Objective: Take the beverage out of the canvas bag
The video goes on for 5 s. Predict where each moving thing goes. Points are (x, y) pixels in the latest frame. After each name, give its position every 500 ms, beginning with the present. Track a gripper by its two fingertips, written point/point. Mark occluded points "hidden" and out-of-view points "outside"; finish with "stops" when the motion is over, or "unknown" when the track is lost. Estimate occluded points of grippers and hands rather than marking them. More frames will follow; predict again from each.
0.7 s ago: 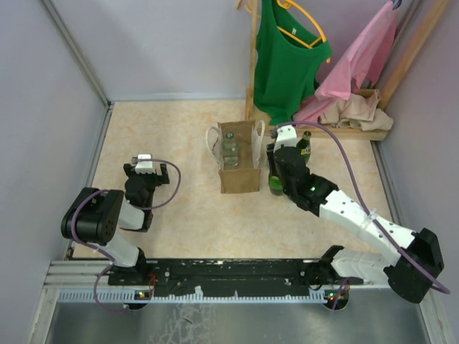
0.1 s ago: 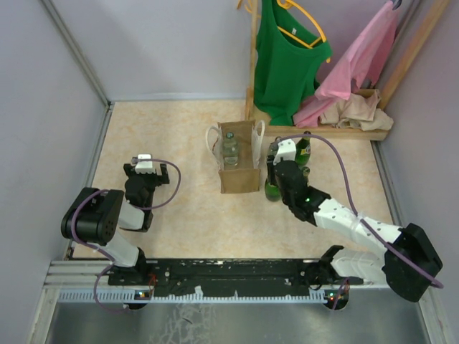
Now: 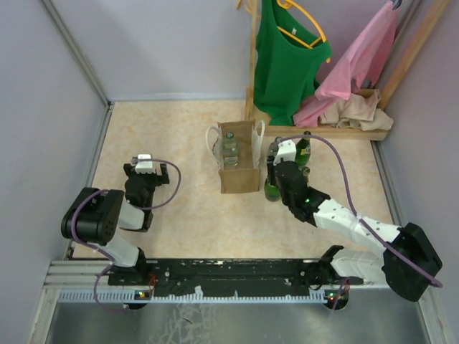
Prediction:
clear glass bottle: (230, 150) (230, 150) (230, 150) (230, 150) (230, 150) (230, 150) (230, 150) (228, 149) (226, 147) (225, 143) (227, 122)
brown canvas bag: (239, 157) (239, 157) (239, 157) (239, 157) (239, 157) (239, 157) (239, 157) (233, 156) (230, 156) stops
robot's right gripper: (271, 163)/(278, 162) (268, 161)/(280, 159) (263, 147)/(286, 144) (241, 115)/(266, 108) (220, 131)/(234, 125) (219, 139)/(235, 132) (220, 140)/(236, 134) (224, 134)/(228, 132) (221, 134)/(226, 132) (214, 131)/(219, 128) (216, 115)/(222, 111)

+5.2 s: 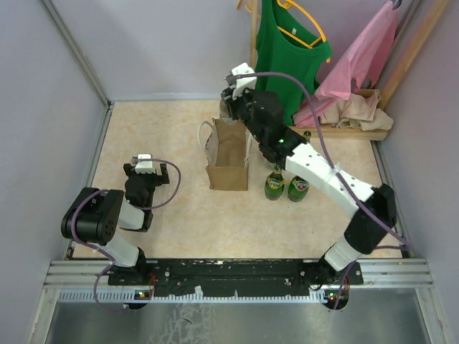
clear glass bottle: (229, 110) (248, 118) (272, 133) (264, 140) (256, 148) (250, 154) (247, 151) (246, 150) (248, 159) (249, 168) (250, 169)
brown canvas bag: (229, 155) (229, 155) (229, 155) (229, 155) (226, 155) (220, 154) (217, 153) stops
robot's right gripper: (223, 93)/(230, 89) (250, 98)/(258, 94) (272, 113)/(280, 111) (254, 122)/(261, 120) (253, 133)/(259, 131) (241, 139)/(247, 137) (243, 137)/(249, 135) (242, 136)/(247, 134) (250, 148)/(255, 146) (247, 152)/(252, 150) (237, 148)/(257, 140)

